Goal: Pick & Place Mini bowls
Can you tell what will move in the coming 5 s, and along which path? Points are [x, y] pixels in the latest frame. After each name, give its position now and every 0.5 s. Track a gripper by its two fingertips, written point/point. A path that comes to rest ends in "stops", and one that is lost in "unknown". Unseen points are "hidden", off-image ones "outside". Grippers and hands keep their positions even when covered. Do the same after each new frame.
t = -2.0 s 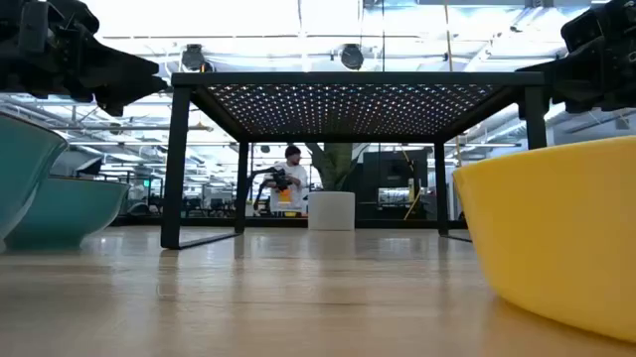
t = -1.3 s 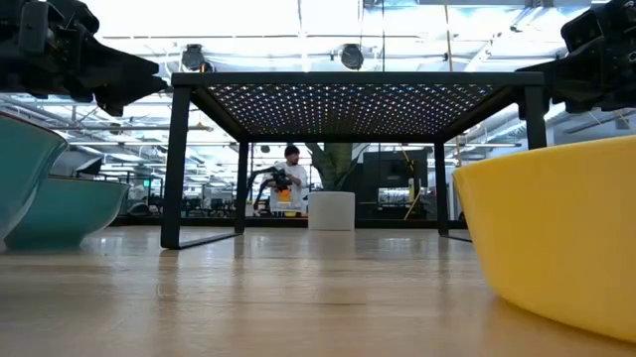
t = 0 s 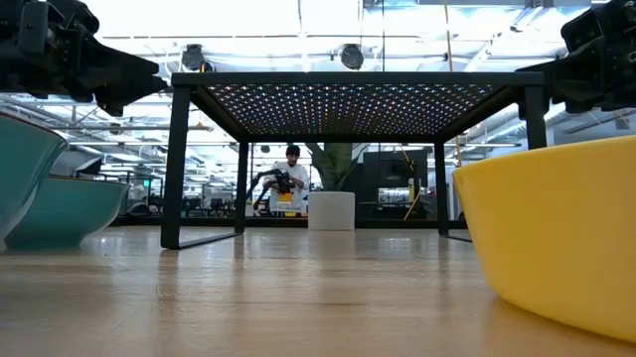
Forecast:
robot's right gripper: [520, 102]/[501, 111] [520, 102]/[501, 111] [520, 102]/[501, 111] [520, 102]/[501, 111] [520, 102]/[501, 111] [520, 102]/[501, 111] [520, 102]/[501, 111] [522, 61]/[501, 75] outside/[516, 7] outside outside

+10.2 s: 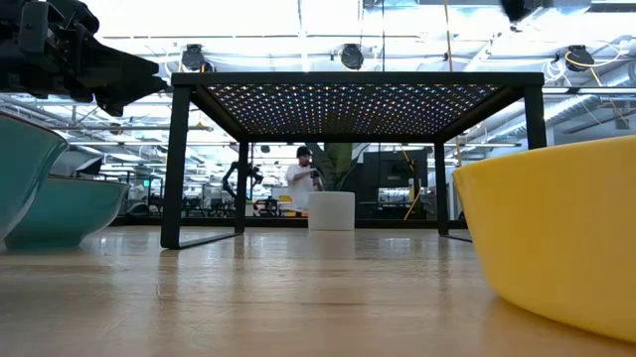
yellow mini bowl: hidden [380, 0] [379, 0] [384, 9] [410, 46] [429, 74] stops
robot's right gripper: outside outside outside [398, 29]/[398, 29] [435, 89]/[435, 89] [437, 85]/[440, 92] [435, 22]/[438, 40] outside outside outside outside

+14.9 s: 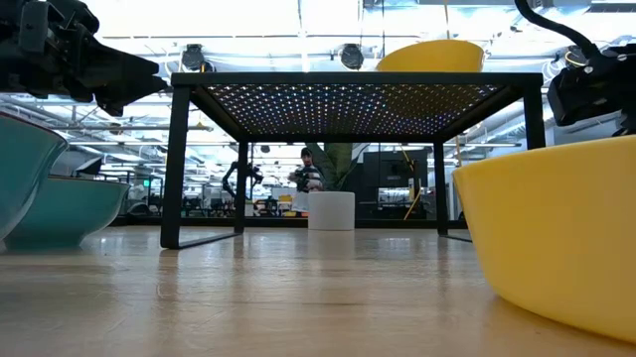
yellow mini bowl: hidden hidden hidden hidden hidden hidden hidden hidden [633, 133] [634, 105] [634, 91]

